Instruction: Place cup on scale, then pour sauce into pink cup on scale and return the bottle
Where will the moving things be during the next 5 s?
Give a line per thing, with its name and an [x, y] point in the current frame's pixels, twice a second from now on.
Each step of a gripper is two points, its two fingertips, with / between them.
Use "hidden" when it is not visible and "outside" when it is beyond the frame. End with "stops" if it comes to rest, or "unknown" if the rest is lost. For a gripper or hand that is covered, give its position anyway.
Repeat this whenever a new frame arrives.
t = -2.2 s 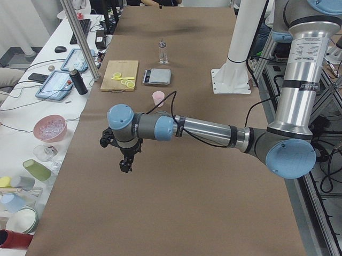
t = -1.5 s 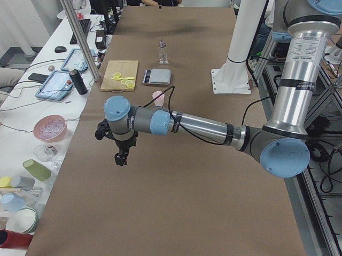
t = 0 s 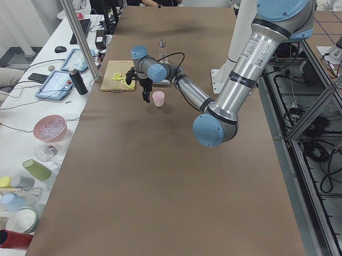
pink cup: [159, 99] [159, 99] [159, 99] [159, 99] [159, 99] [159, 99] [159, 97] [158, 91] [158, 82] [159, 72] [160, 67]
robot's left gripper: [148, 103]/[151, 92] [155, 99]/[156, 91] [155, 100]/[156, 94] [156, 101]/[157, 96] [158, 102]/[159, 97] [158, 102]/[159, 99] [158, 101]/[158, 100] [157, 96]/[157, 95] [156, 82]/[156, 82] [160, 71]/[160, 71] [161, 68]/[161, 68]

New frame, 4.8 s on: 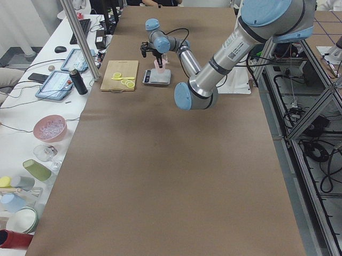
robot's left gripper: [161, 68]/[161, 68] [160, 69]/[160, 69] [160, 70]/[160, 70] [162, 70]/[162, 70] [159, 71]/[159, 66] [158, 76]/[158, 66] [150, 87]/[151, 75] [144, 99]/[147, 86] [142, 102]/[146, 89] [142, 104]/[146, 91] [142, 105]/[146, 92]
robot's right gripper: [160, 7]/[160, 3] [160, 7]/[160, 3] [160, 7]/[160, 3] [160, 7]/[160, 3] [160, 7]/[160, 3] [160, 5]/outside [159, 3]/outside [159, 4]/outside [158, 7]/[153, 5] [153, 16]/[148, 12] [155, 22]/[150, 18]

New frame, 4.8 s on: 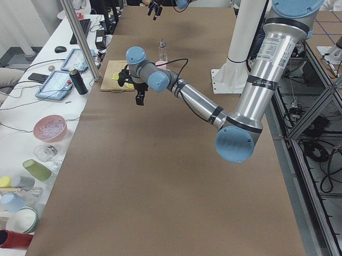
robot's right gripper: [154, 19]/[149, 15] [159, 24]/[153, 19] [165, 30]/[159, 25] [170, 35]/[164, 30] [173, 43]/[167, 38] [174, 47]/[167, 42] [174, 51]/[168, 45] [173, 54]/[166, 48] [169, 51]/[163, 45] [168, 52]/[163, 46] [169, 54]/[163, 48]

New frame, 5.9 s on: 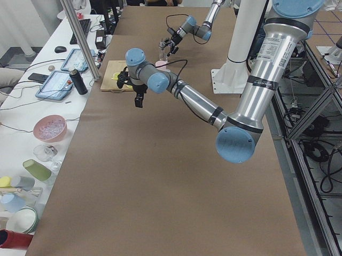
clear glass sauce bottle: [163, 53] [163, 53] [163, 53] [163, 53] [163, 53] [163, 53] [162, 52] [161, 50] [160, 47] [158, 41] [158, 41]
robot's left gripper: [141, 107]/[144, 94] [140, 107]/[144, 94] [140, 107]/[144, 94] [140, 107]/[144, 94] [141, 107]/[144, 94] [141, 107]/[144, 94] [140, 107]/[144, 94] [140, 108]/[144, 94] [140, 108]/[144, 95] [138, 116]/[144, 103] [136, 127]/[144, 114]
robot's right gripper: [167, 55]/[162, 49] [165, 57]/[160, 51] [165, 58]/[160, 52] [165, 58]/[160, 53] [165, 59]/[160, 54] [164, 60]/[159, 55] [162, 60]/[158, 55] [161, 58]/[158, 54] [160, 54]/[156, 50] [157, 48]/[153, 43] [157, 48]/[153, 42]

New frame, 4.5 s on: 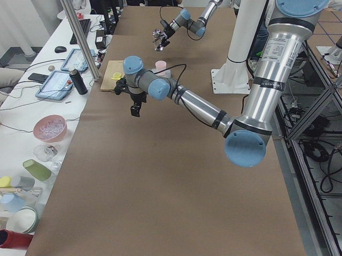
robot's left gripper: [138, 116]/[144, 103] [136, 127]/[144, 114] [135, 139]/[145, 126] [136, 144]/[147, 131] [137, 145]/[147, 132] [137, 146]/[147, 133] stops
robot's right gripper: [157, 48]/[153, 43] [157, 48]/[153, 42] [158, 51]/[154, 45] [158, 47]/[154, 39] [156, 43]/[152, 35] [155, 44]/[150, 37] stops

